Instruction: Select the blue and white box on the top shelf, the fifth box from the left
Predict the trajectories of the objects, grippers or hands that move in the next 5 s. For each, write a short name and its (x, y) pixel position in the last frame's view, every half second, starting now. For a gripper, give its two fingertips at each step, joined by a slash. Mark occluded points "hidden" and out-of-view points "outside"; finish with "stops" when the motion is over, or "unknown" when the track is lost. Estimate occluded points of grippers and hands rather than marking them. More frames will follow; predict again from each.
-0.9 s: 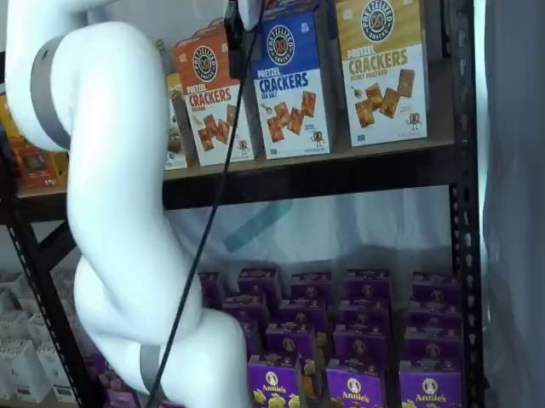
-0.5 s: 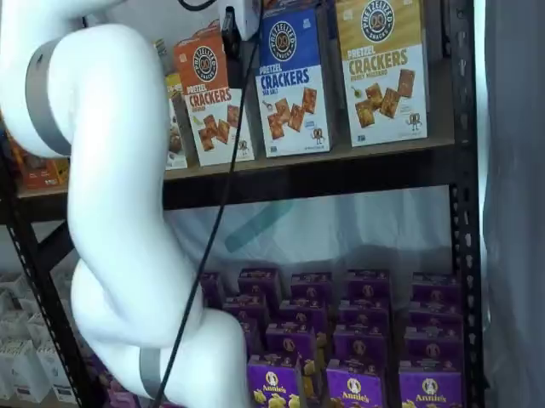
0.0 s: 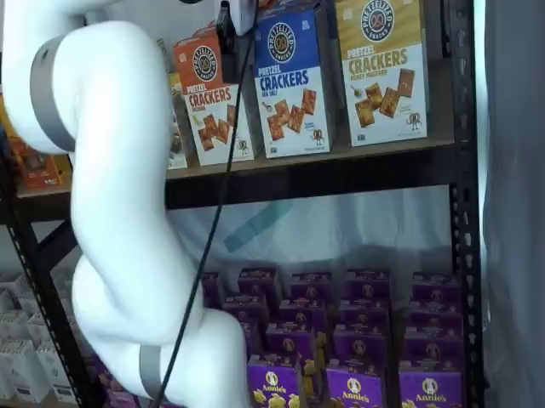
robot gripper: (230, 82)/(249, 64) (223, 63)/(242, 46) (220, 46)/(238, 31) (227, 38)/(245, 25) (244, 39)/(260, 26) (252, 44)/(267, 31) (261, 49)/(275, 36) (261, 54)/(275, 40) (259, 57)/(273, 43) stops

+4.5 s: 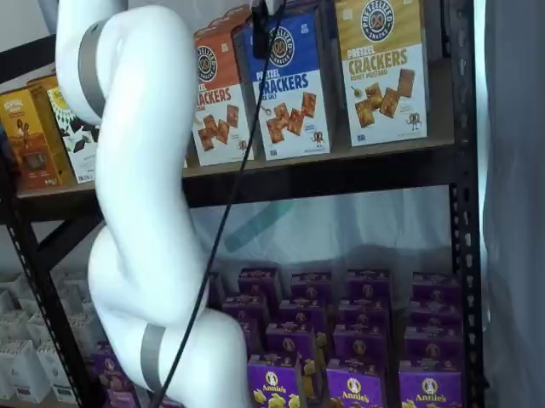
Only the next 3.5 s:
blue and white pretzel crackers box: (290, 85) (290, 85) (289, 85) (289, 85) (283, 88) (278, 93) (278, 108) (277, 135)
robot gripper: (261, 58)/(273, 46) (260, 58)/(273, 46) (260, 58)/(273, 46) (260, 58)/(272, 47) (253, 59)/(267, 48) (248, 63)/(261, 52) (246, 76)/(260, 65) (244, 103)/(258, 91)

